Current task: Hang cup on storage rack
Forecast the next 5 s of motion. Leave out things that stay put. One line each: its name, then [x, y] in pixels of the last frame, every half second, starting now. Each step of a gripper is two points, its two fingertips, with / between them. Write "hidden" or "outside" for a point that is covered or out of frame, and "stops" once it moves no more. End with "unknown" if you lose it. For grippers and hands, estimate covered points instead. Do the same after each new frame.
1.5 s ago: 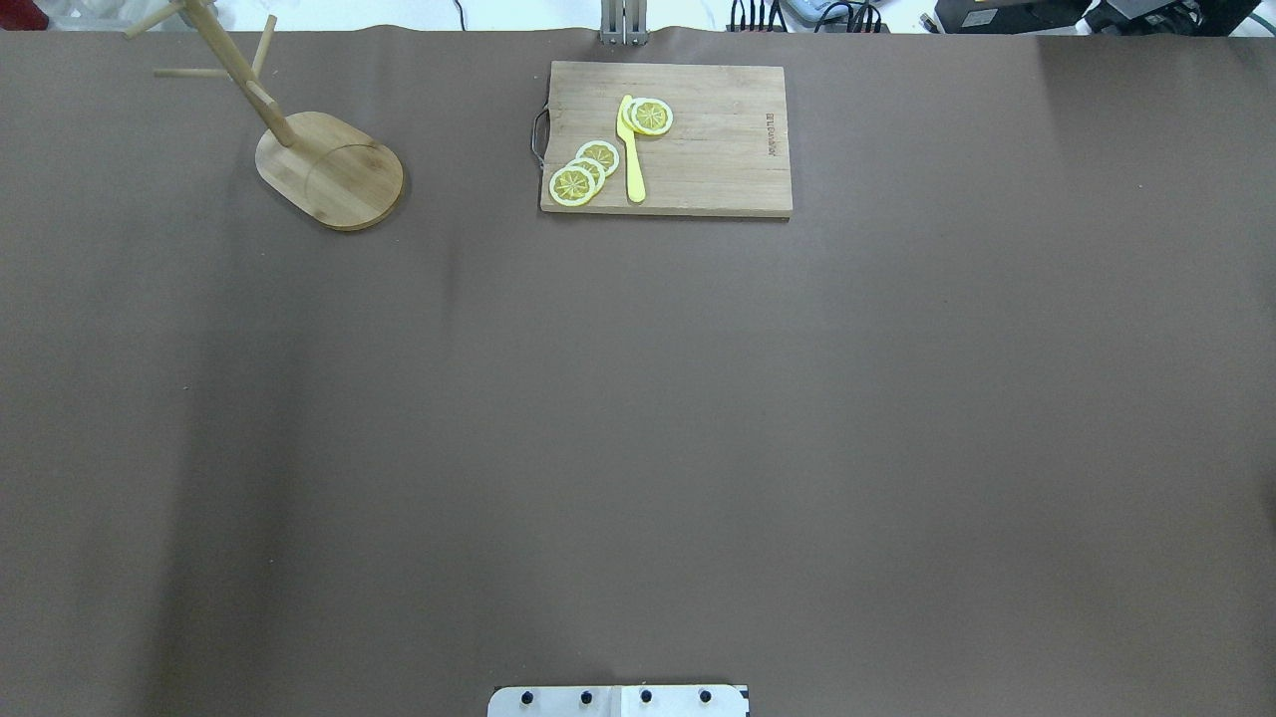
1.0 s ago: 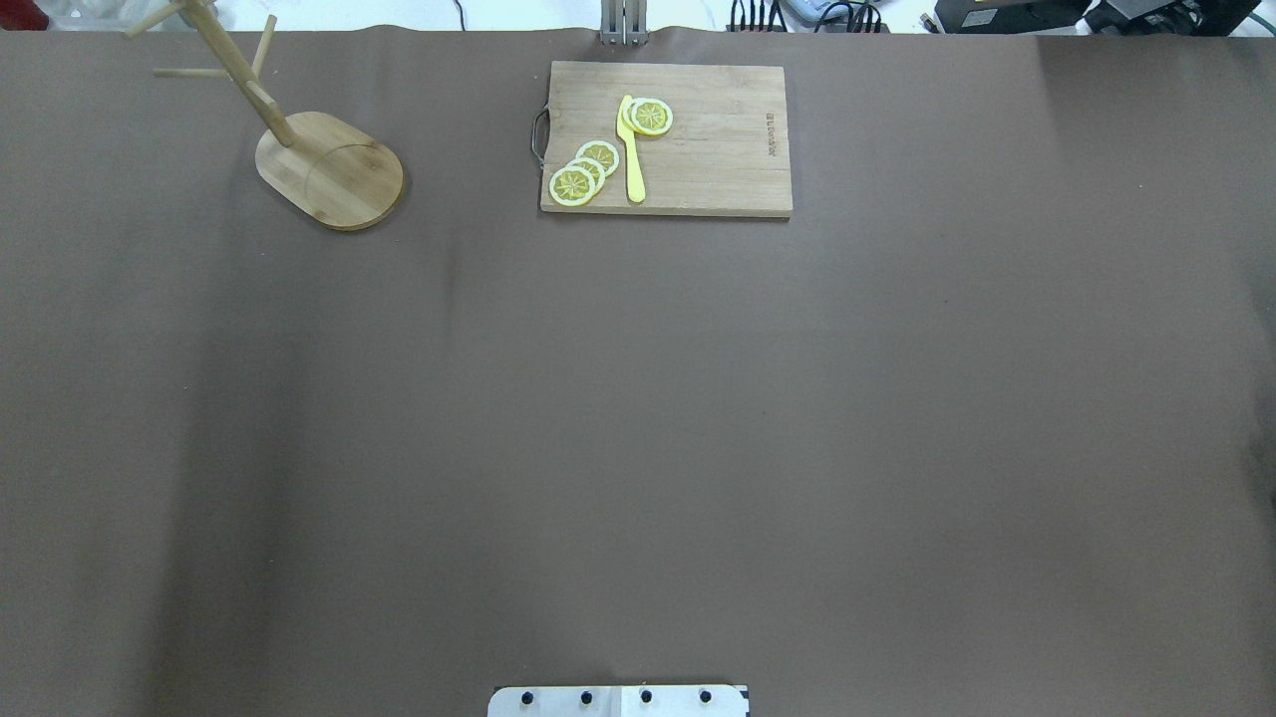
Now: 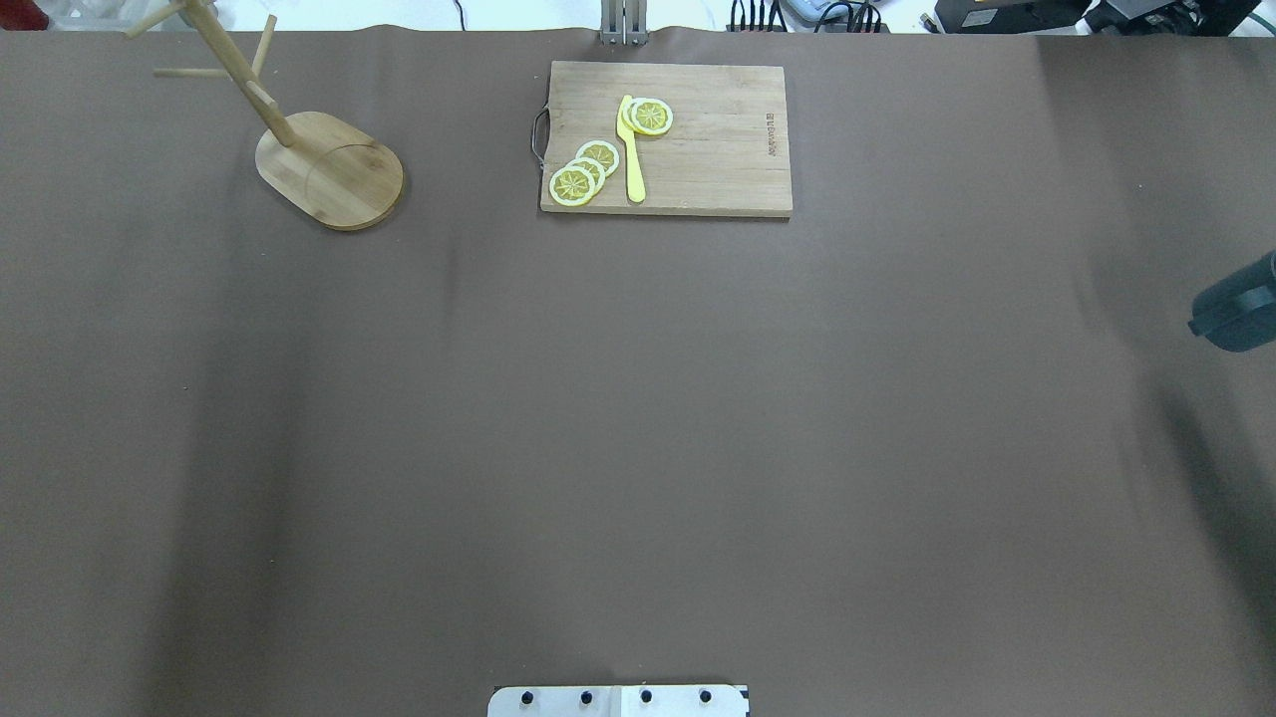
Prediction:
blue mug with yellow interior: [1244, 305] [1068, 277] [893, 250] [766, 286] [656, 309] [615, 316] [603, 320] [597, 324] [599, 318] hidden hidden
robot's right gripper: outside [1164, 239]/[1167, 240] [951, 229]/[954, 231] [803, 284]/[807, 286] [695, 305]/[698, 307] [647, 310]/[650, 311] [636, 319]/[639, 320] [630, 321]/[634, 322] [628, 322]/[630, 324] [622, 328]/[624, 331] [615, 336]/[619, 340]

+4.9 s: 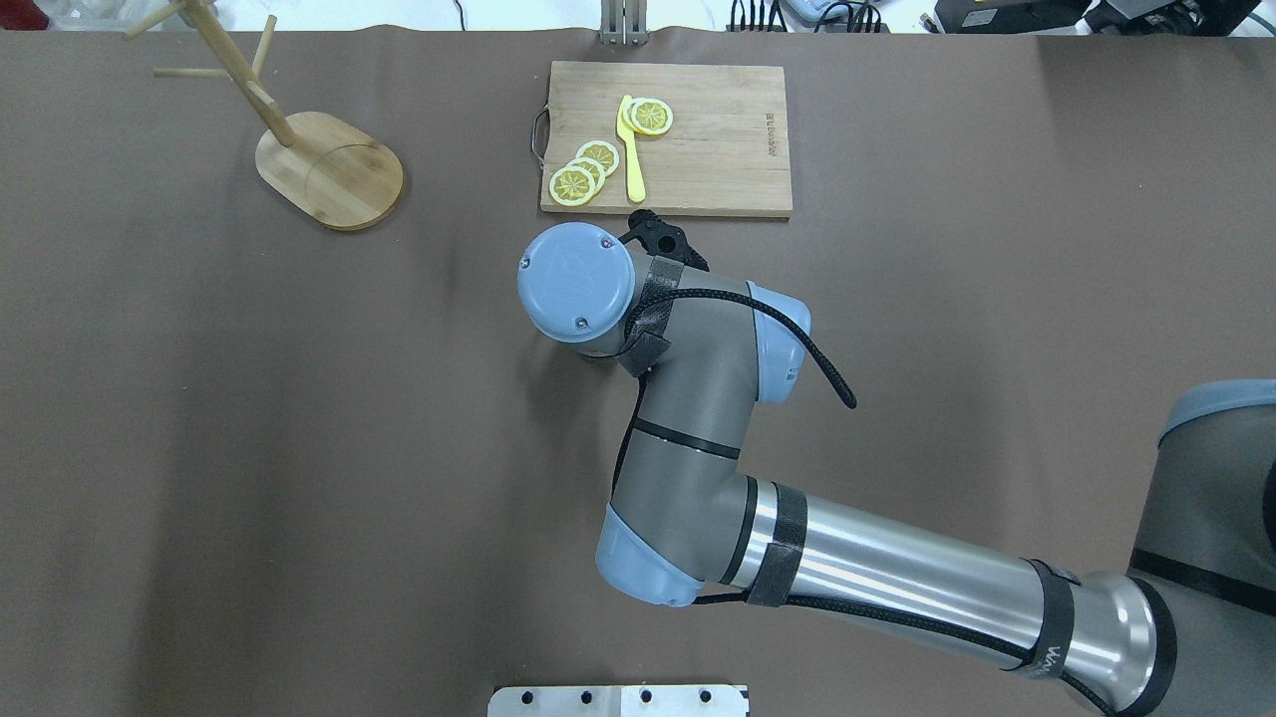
robot's left gripper: outside outside outside outside [86, 124]/[109, 187] [268, 176]/[293, 237] [396, 194]/[423, 250] [465, 199]/[494, 255] [507, 245]/[544, 295] [506, 251]/[545, 297] [523, 257]/[558, 297]
robot's right gripper: [616, 336]/[619, 339] [592, 297]/[645, 334] [662, 231]/[734, 270] [802, 187]/[882, 211] [990, 164]/[1073, 172] [1194, 162]/outside outside outside outside stops

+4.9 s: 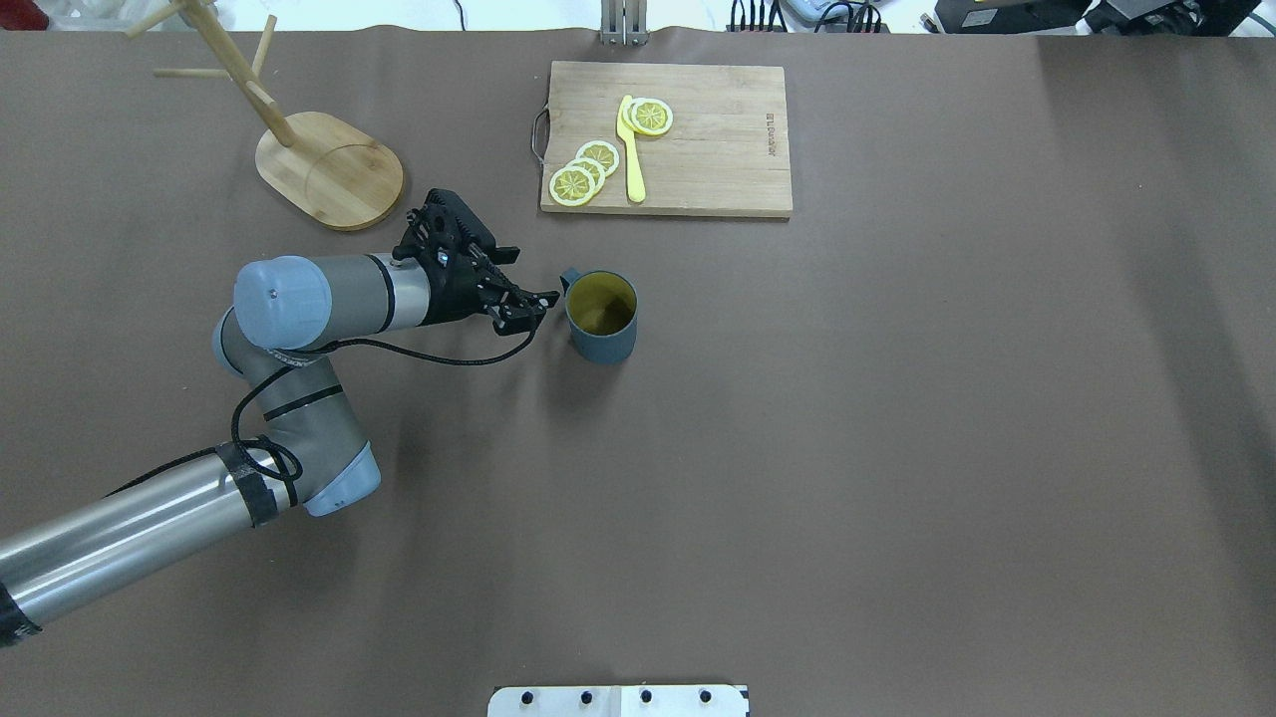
blue mug with yellow interior: [600, 317] [600, 317] [603, 318] [608, 321] [609, 320] [610, 319] [610, 313] [628, 291] [595, 237] [555, 179] [510, 114]
robot's left gripper: [520, 256]/[556, 297] [534, 260]/[565, 295] [549, 265]/[577, 299] [560, 275]/[580, 302] [565, 278]/[581, 299] [572, 276]/[586, 294] [579, 282]/[581, 285] [593, 272]/[596, 273] [594, 252]/[596, 252] [543, 225]/[545, 223] [505, 156]/[505, 153]

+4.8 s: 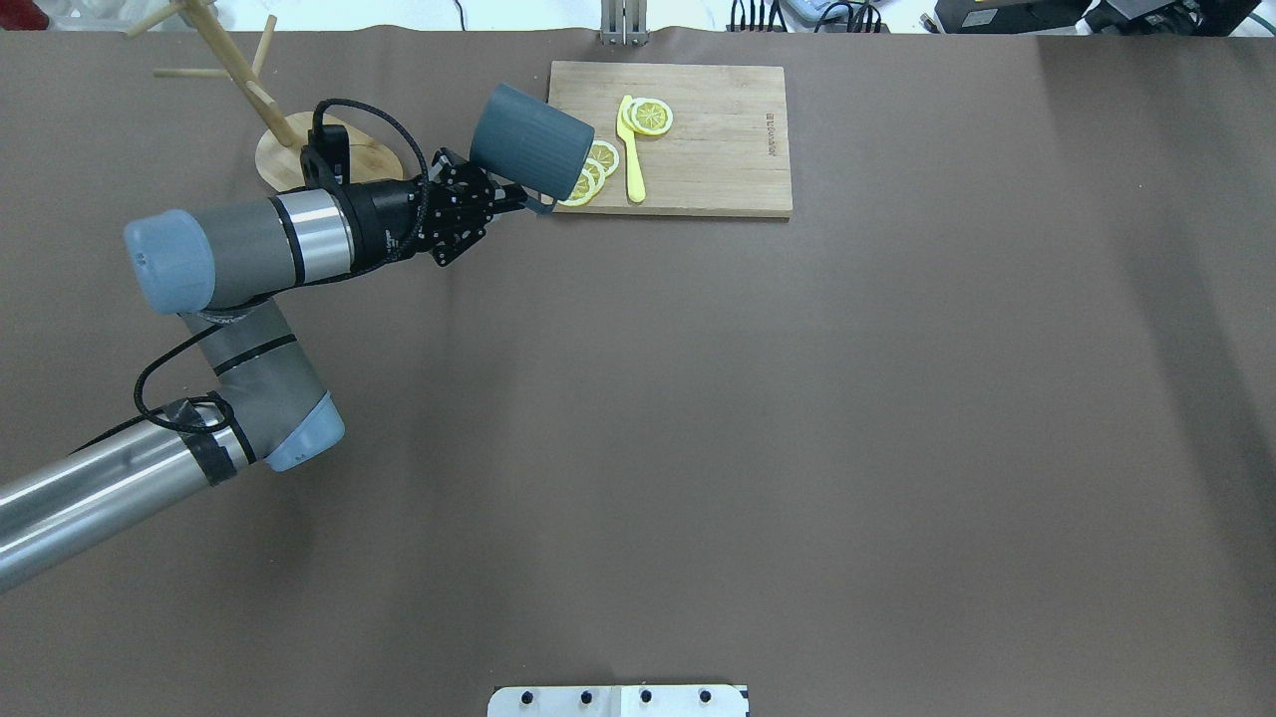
blue mug with yellow interior: [532, 145] [480, 71] [385, 23] hidden hidden [292, 1] [283, 4] [273, 11] [270, 14] stops
robot's left gripper: [519, 190]/[519, 187] [481, 111]/[480, 107] [416, 54]/[413, 50] [357, 18]/[355, 15] [339, 8]/[336, 5] [332, 31]/[330, 27] [322, 49]/[320, 45] [314, 57]/[311, 53] stops

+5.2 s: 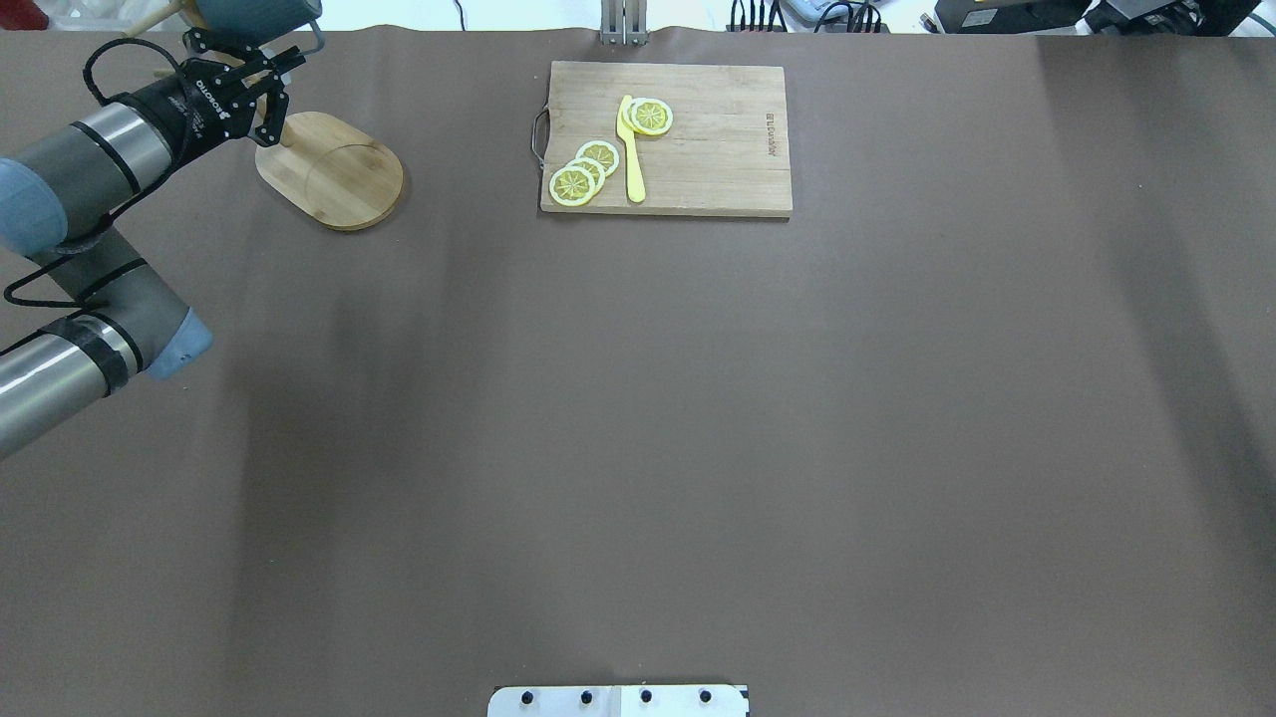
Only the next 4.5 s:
robot's left gripper: [302, 58]/[300, 55] [301, 59]/[298, 54] [314, 88]/[276, 31] [308, 102]/[257, 27] [275, 116]/[216, 36] [250, 144]/[190, 57] [160, 142]/[118, 46] [33, 99]/[25, 42] outside outside

